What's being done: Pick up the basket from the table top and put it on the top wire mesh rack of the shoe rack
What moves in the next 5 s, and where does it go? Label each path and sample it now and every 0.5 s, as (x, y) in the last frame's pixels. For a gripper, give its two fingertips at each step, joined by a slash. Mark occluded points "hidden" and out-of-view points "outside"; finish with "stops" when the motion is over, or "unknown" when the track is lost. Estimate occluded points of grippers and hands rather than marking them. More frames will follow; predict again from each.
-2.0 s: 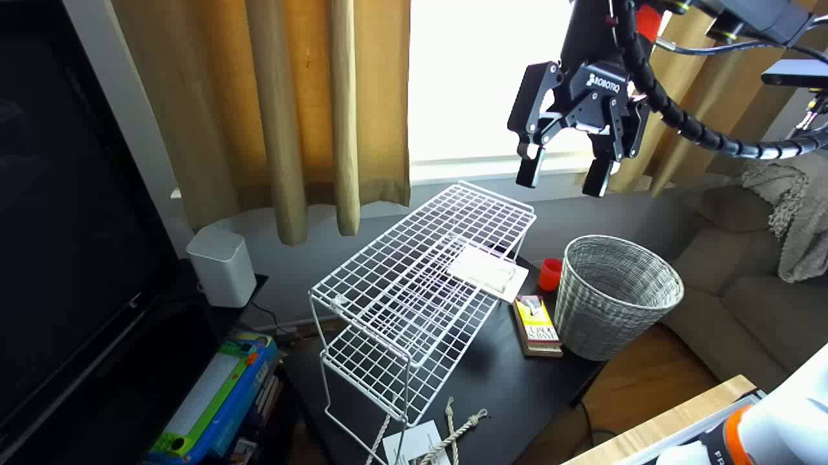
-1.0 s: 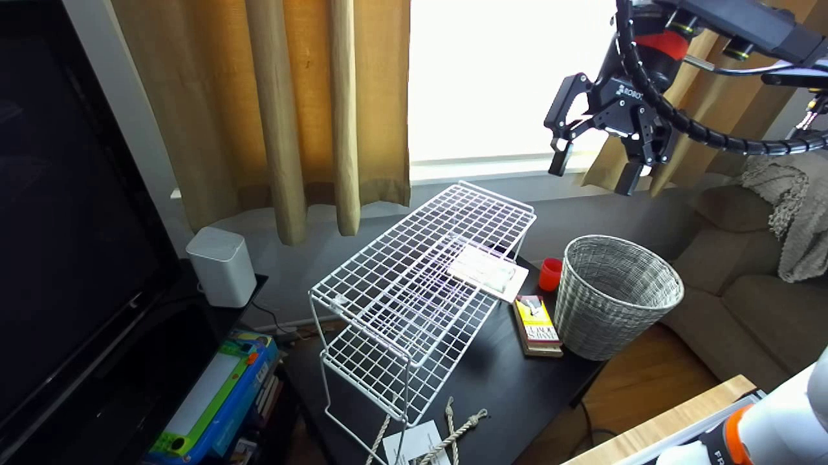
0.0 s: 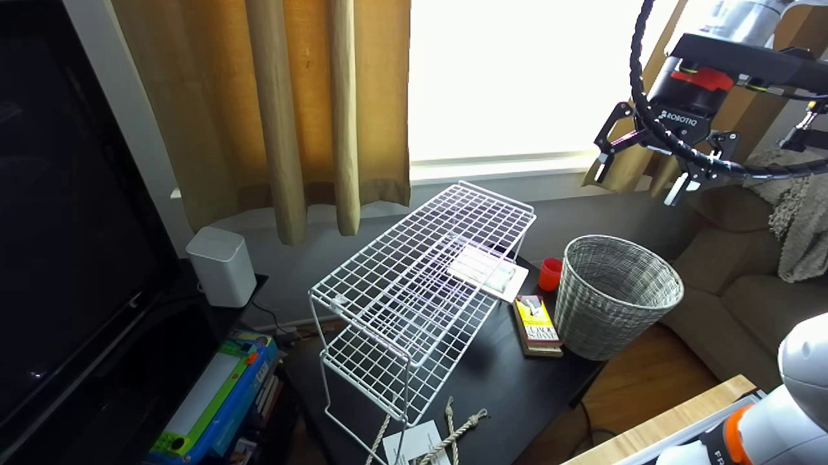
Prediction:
gripper: (668, 205)/(603, 185) (710, 225)/(643, 207) (725, 239)/(669, 215) (726, 242)/(672, 216) (714, 247)/(667, 221) (682, 264)/(644, 238) (667, 283)/(633, 258) (655, 301)/(627, 276) (653, 304)/(625, 279) (653, 317)/(625, 293) (644, 319)/(619, 295)

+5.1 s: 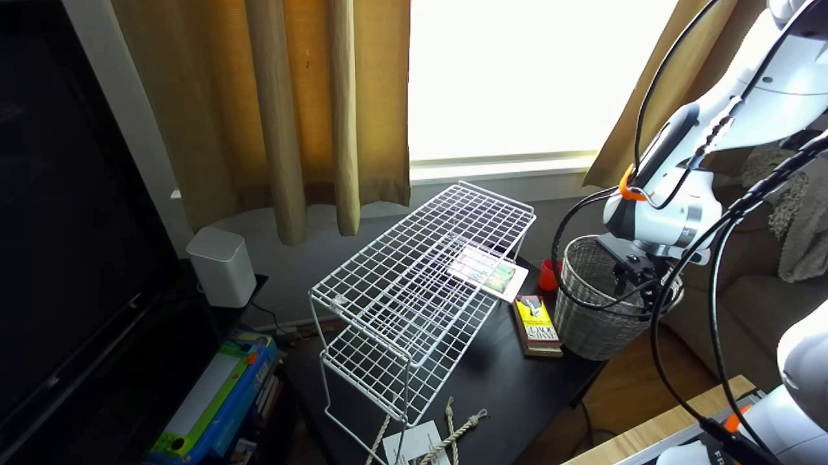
grey woven basket: (613, 296) (612, 295) (612, 291) (612, 289) (613, 287) (613, 286) (619, 276) (619, 268) (617, 271) (618, 259) (617, 231)
gripper: (643, 319)/(618, 296) (634, 323)/(620, 308) (634, 316)/(630, 313) (640, 305)/(637, 303) (641, 293)/(638, 290) (644, 288)/(641, 285) (653, 278)/(651, 276) (653, 267)/(651, 264) (652, 273)/(650, 270) (659, 261)/(656, 259) (662, 237)/(659, 234)

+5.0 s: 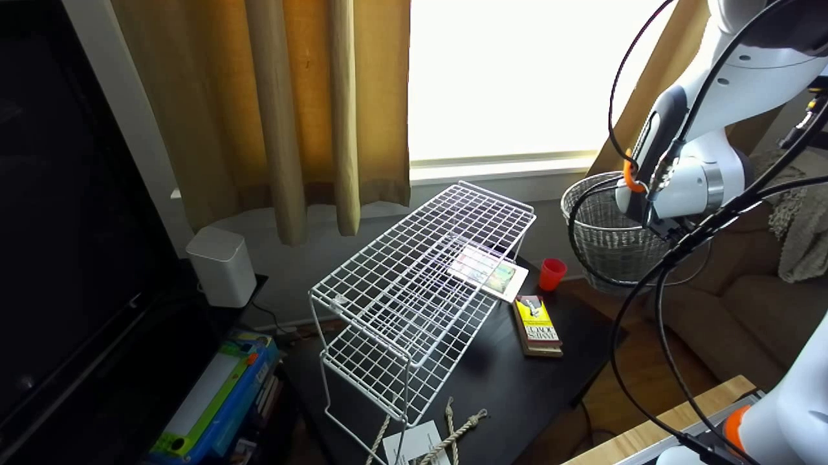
grey woven basket: (617, 231) (606, 211) (597, 198) (589, 184) (581, 171) (571, 167) (573, 158) (574, 145) (571, 133) (558, 133) (535, 140)
gripper: (662, 237)/(659, 234) (649, 220)/(646, 217) (641, 206)/(638, 204) (638, 190)/(635, 188) (630, 175)/(627, 172) (617, 157)/(614, 154) (619, 144)/(616, 141) (626, 127)/(623, 124) (625, 114)/(621, 111) (614, 113)/(610, 110) (593, 117)/(590, 114)

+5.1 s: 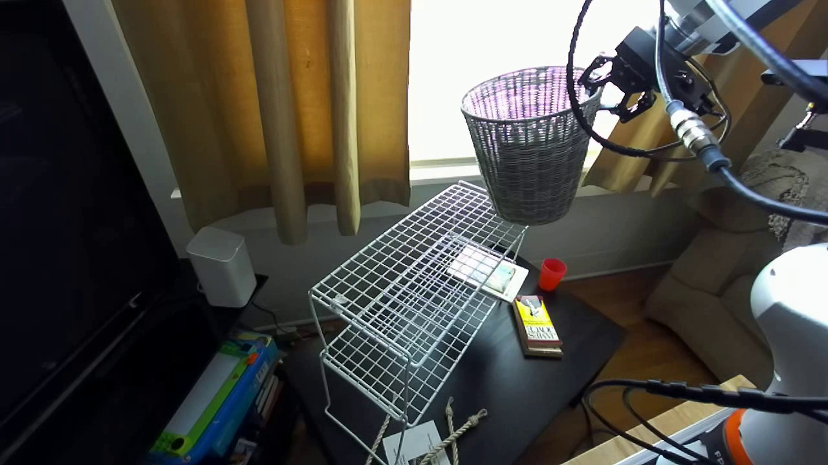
grey woven basket: (532, 141) (521, 147) (511, 153) (501, 159) (506, 161) (509, 162) stops
gripper: (589, 119)/(585, 116) (565, 131)/(561, 128) (558, 132)/(554, 129) (558, 132)/(554, 129) (560, 135)/(557, 132) (561, 140)/(555, 135) (570, 142)/(544, 125) (570, 138)/(538, 117) (573, 135)/(540, 115) (592, 124)/(558, 101) (630, 116)/(592, 95)

